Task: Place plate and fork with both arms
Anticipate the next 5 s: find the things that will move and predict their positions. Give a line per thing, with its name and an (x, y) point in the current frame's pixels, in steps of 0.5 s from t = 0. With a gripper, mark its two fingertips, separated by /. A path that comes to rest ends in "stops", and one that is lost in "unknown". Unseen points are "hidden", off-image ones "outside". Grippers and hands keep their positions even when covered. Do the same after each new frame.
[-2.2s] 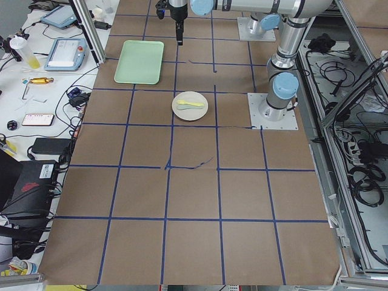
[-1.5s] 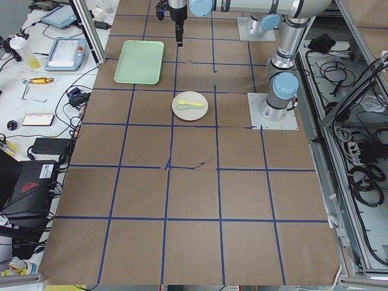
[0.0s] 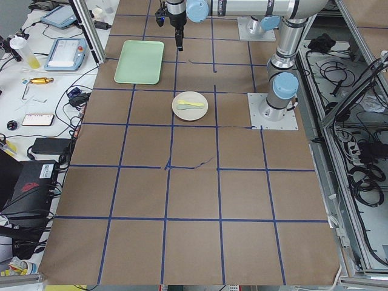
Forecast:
white round plate: (190, 105) (190, 105) (190, 105) (190, 105) (190, 105) (190, 105) (190, 105) (190, 105) (189, 105) (188, 105) (179, 97)
robot's left gripper: (181, 51)/(182, 39) (181, 51)/(181, 39) (180, 56)/(179, 44) (181, 69)/(179, 57) (182, 95)/(179, 81) (190, 112)/(186, 98) (199, 118)/(195, 105) (198, 123)/(195, 111) (197, 124)/(196, 116) (193, 120)/(193, 119) (185, 112)/(185, 111)
robot's right gripper: outside (186, 1)/outside (186, 2)/outside (186, 3)/outside (186, 4)/outside (187, 6)/outside (189, 8)/outside stops

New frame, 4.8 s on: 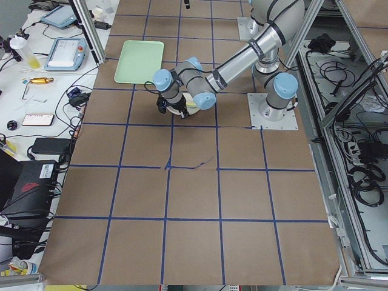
white round plate: (183, 102) (172, 89) (161, 77) (154, 70) (147, 64) (141, 58) stops
robot's left gripper: (188, 116)/(188, 115) (181, 105)/(180, 104) (168, 89)/(168, 88) (153, 76)/(153, 76) (145, 65)/(145, 64) (143, 66)/(143, 66) (145, 68)/(145, 67) (146, 69)/(146, 69) (144, 71)/(143, 63) (145, 85)/(143, 72) (150, 96)/(149, 83)
robot's right gripper: (188, 9)/outside (188, 8)/outside (188, 7)/outside (189, 6)/outside (190, 7)/outside (190, 8)/outside (190, 8)/outside (190, 8)/outside (185, 6)/outside (174, 15)/(173, 7) (163, 26)/(162, 18)

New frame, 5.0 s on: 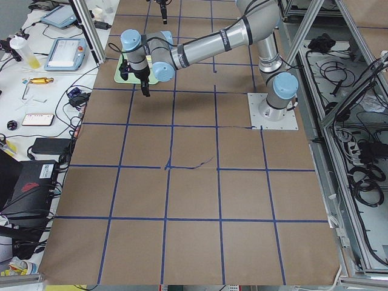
robot's left gripper: (149, 96)/(148, 83) (156, 95)/(155, 82) (156, 95)/(155, 82) (157, 94)/(156, 81) (158, 94)/(157, 81) (161, 93)/(160, 80) stops
robot's right gripper: (164, 25)/(163, 17) (151, 33)/(151, 26) (145, 43)/(146, 38) (140, 50)/(142, 45) (139, 54)/(142, 49) (140, 55)/(143, 51) (144, 58)/(146, 54) stops

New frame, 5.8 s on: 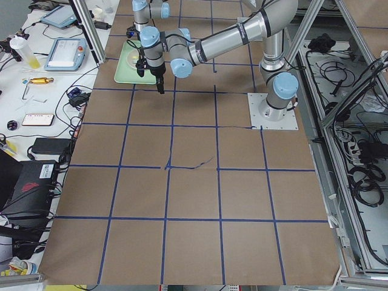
yellow fork: (143, 58) (143, 58) (143, 58) (143, 57) (143, 56) (143, 49) (143, 43) (144, 41) (145, 39) (146, 41) (146, 43)
robot's right gripper: (145, 60)/(147, 56) (145, 61)/(147, 57) (145, 59)/(147, 55) (145, 60)/(147, 56) (146, 59)/(146, 58) (146, 56)/(146, 55) (144, 48)/(144, 47) (149, 39)/(149, 38) (150, 40)/(150, 39) (148, 42)/(148, 41) (149, 46)/(149, 45)

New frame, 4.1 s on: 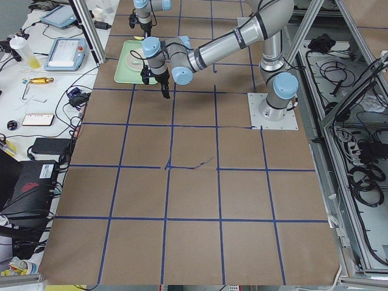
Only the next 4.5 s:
robot's left gripper: (168, 98)/(167, 85) (169, 97)/(168, 84) (169, 96)/(168, 83) (169, 96)/(168, 83) (170, 89)/(169, 77) (171, 75)/(170, 64) (173, 66)/(172, 55) (175, 62)/(176, 51) (176, 55)/(178, 43) (177, 53)/(179, 41)
robot's right gripper: (149, 40)/(150, 39) (148, 43)/(148, 42) (149, 46)/(149, 44) (148, 42)/(150, 32) (159, 27)/(160, 17) (176, 5)/outside outside outside stops

